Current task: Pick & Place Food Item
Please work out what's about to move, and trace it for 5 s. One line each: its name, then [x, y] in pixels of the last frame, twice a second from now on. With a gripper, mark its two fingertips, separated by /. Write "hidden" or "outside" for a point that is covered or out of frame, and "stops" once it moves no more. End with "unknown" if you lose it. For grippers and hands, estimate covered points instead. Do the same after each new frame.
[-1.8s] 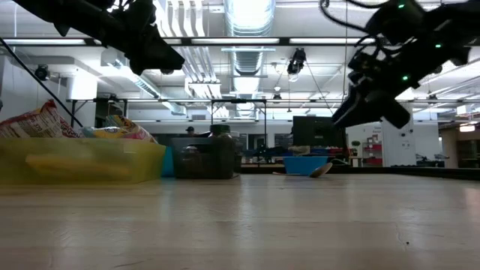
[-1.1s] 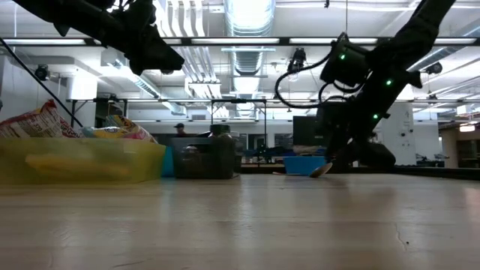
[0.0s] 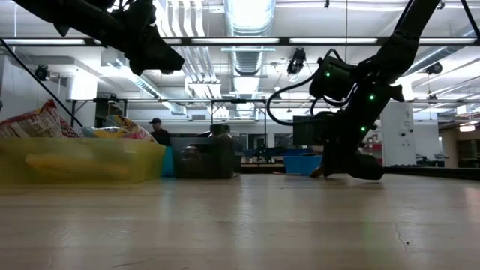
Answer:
wooden spoon: [306, 171] [307, 170] [300, 151] [269, 94] [239, 86] [201, 93] [170, 108] [164, 124] [165, 131] [164, 136] hidden
robot's right gripper: [325, 178]/[323, 174] [322, 175]/[322, 174] [313, 155]/[313, 155] [284, 100]/[284, 99] [250, 82]/[250, 82] [208, 95]/[208, 95] [171, 109]/[171, 109] [166, 123]/[166, 123] [170, 131]/[170, 131] [168, 130]/[168, 130] [164, 128]/[169, 128]

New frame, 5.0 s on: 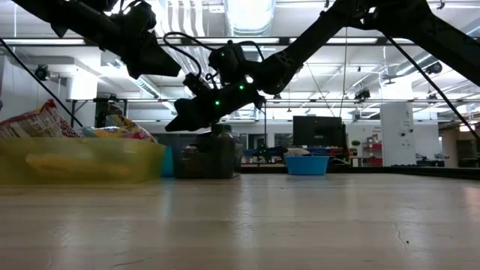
robot's left gripper: [178, 75]/[180, 70] [178, 75]/[180, 70] [178, 75]/[180, 70] [178, 76]/[180, 71] [176, 78]/[178, 74] [175, 80]/[177, 76] [175, 80]/[177, 76] [176, 80]/[177, 75] [174, 83]/[176, 79] [173, 86]/[174, 82] [161, 100]/[162, 97]
robot's right gripper: [164, 128]/[169, 128] [164, 127]/[168, 127] [161, 115]/[166, 114] [176, 94]/[181, 95] [224, 73]/[224, 73] [284, 61]/[284, 61] [338, 84]/[338, 84] [359, 94]/[359, 94] [371, 78]/[371, 78] stops

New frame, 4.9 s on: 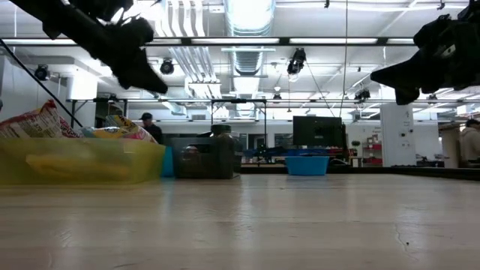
robot's left gripper: [169, 90]/[170, 86] [149, 111]/[152, 109] [144, 92]/[144, 88] [126, 68]/[120, 64] stops

